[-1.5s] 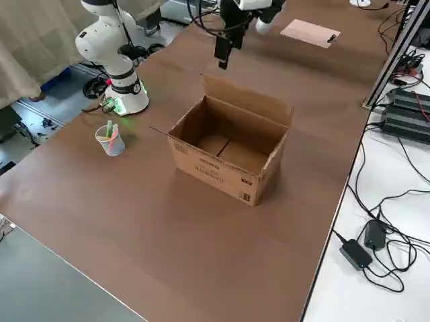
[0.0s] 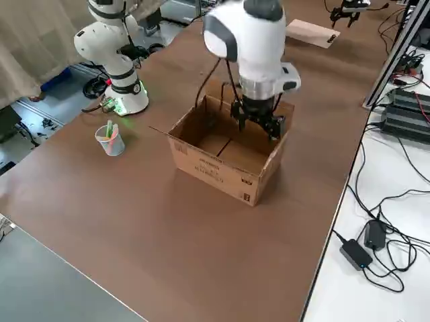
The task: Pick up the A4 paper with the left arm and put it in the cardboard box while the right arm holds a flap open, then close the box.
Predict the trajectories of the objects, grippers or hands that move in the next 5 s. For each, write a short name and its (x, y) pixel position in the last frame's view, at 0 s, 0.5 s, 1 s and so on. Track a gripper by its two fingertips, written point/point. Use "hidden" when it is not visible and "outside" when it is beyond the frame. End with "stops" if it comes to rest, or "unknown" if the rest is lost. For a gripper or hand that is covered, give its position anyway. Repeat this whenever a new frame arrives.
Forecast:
cardboard box: (228, 142) (228, 142) (228, 142) (228, 142) (228, 142) (227, 142) (226, 141) (230, 133) (235, 123) (241, 111) (251, 90)
left gripper: (241, 130)/(271, 142) (239, 145)/(267, 158) (237, 160)/(263, 175) (239, 167)/(265, 181) (244, 168)/(267, 181) (249, 171)/(264, 180) (254, 174)/(260, 179) (260, 165)/(264, 169) (265, 153)/(269, 157) (271, 139)/(275, 142) (280, 116)/(284, 119)
right gripper: (333, 27)/(349, 27) (330, 31)/(347, 30) (328, 34)/(345, 33) (327, 35)/(344, 34) (326, 36)/(343, 35) (326, 37)/(343, 36) (326, 38)/(342, 37) (327, 39)/(341, 39) (328, 41)/(339, 41) (330, 42)/(338, 42) (331, 43)/(336, 43)

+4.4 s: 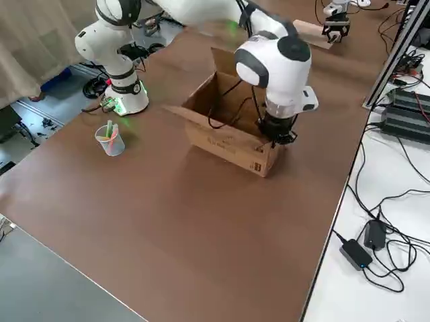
cardboard box: (239, 115) (249, 94) (259, 76) (268, 63) (275, 56) (276, 54) stops
white A4 paper: (311, 34) (312, 35) (312, 36) hidden (323, 24) hidden hidden hidden hidden hidden hidden
left gripper: (269, 144)/(273, 147) (278, 120)/(282, 123) (288, 99)/(291, 102) (295, 84)/(299, 86) (298, 75)/(302, 77) (299, 72)/(302, 75) (299, 69)/(302, 72) (298, 67)/(304, 70) (297, 64)/(308, 68) (296, 59)/(312, 64) (300, 43)/(318, 52)
right gripper: (329, 42)/(338, 42) (331, 43)/(336, 43) (333, 43)/(336, 43) (338, 38)/(341, 38) (346, 30)/(349, 30) outside outside outside outside outside outside

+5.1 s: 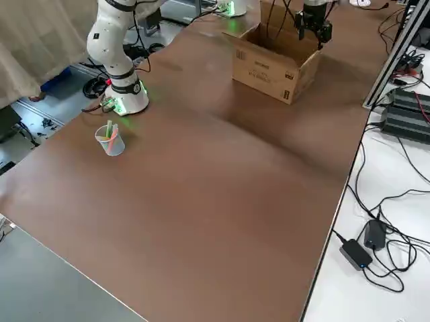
white A4 paper: hidden hidden hidden hidden hidden hidden (284, 11) (284, 13) (284, 16) (283, 19) (284, 22)
left gripper: (300, 40)/(320, 49) (296, 29)/(314, 41) (294, 29)/(309, 44) (290, 40)/(303, 47) (284, 55)/(298, 46) (280, 64)/(295, 46) (277, 64)/(295, 47) (276, 65)/(296, 48) stops
right gripper: outside outside outside outside outside outside (316, 10)/(319, 10) (316, 12)/(319, 12) (316, 14)/(319, 14) (315, 18)/(319, 18) (316, 20)/(319, 20)

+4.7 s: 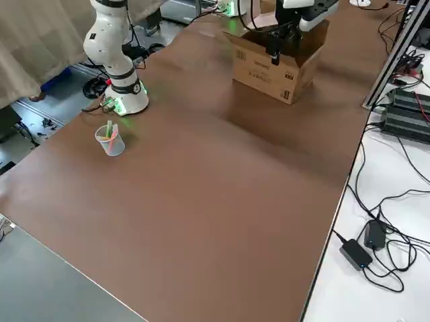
white A4 paper: (283, 21) (284, 23) (285, 24) (286, 27) (287, 31) (287, 34) (288, 35) (288, 35) (288, 36) (288, 38) (287, 39)
left gripper: (275, 65)/(296, 49) (274, 67)/(295, 51) (272, 69)/(294, 53) (272, 70)/(293, 55) (272, 70)/(293, 55) (272, 70)/(292, 56) (270, 71)/(290, 56) (267, 71)/(287, 56) (264, 72)/(285, 57) stops
right gripper: (315, 19)/(318, 19) (316, 21)/(319, 21) (317, 23)/(320, 23) (317, 25)/(321, 25) (318, 29)/(322, 29) (319, 32)/(322, 32) (318, 34)/(322, 34) (317, 35)/(321, 35) (315, 37)/(319, 37) (312, 39)/(316, 39) (311, 42)/(314, 42)

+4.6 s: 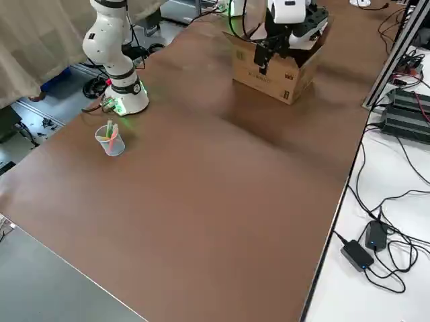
white A4 paper: (288, 38) (287, 39) (286, 41) (285, 42) (284, 44) (283, 46) (282, 48) (280, 50) (279, 52) (278, 54) (277, 56)
right gripper: (312, 40)/(315, 40) (310, 42)/(314, 42) (309, 44)/(312, 44) (307, 47)/(310, 47) (305, 49)/(308, 49) (302, 52)/(306, 52) (299, 54)/(303, 54) (296, 56)/(300, 56) (293, 55)/(300, 55) (293, 50)/(304, 51) (294, 45)/(309, 47)

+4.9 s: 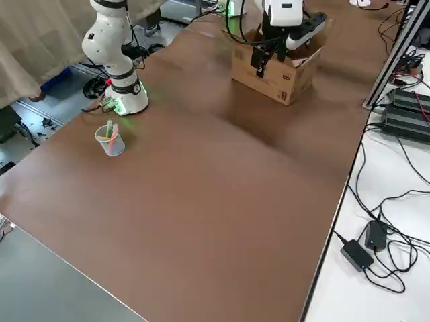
cardboard box: (277, 54) (277, 54) (277, 54) (277, 54) (277, 54) (277, 54) (277, 54) (276, 57) (276, 59) (276, 62) (276, 64)
left gripper: (260, 78)/(281, 62) (263, 74)/(283, 57) (267, 69)/(285, 53) (270, 65)/(287, 48) (265, 68)/(282, 58) (260, 70)/(277, 68) (256, 71)/(274, 74) (259, 61)/(277, 66) (262, 54)/(279, 59) (265, 49)/(281, 54) (269, 44)/(282, 49)
right gripper: (293, 46)/(308, 48) (298, 39)/(313, 41) (303, 31)/(318, 33) (308, 23)/(322, 26) (314, 21)/(326, 22) (321, 18)/(329, 18) (325, 17)/(330, 16) (315, 22)/(319, 22) (308, 27)/(311, 27) (305, 32)/(308, 32) (302, 36)/(305, 36)

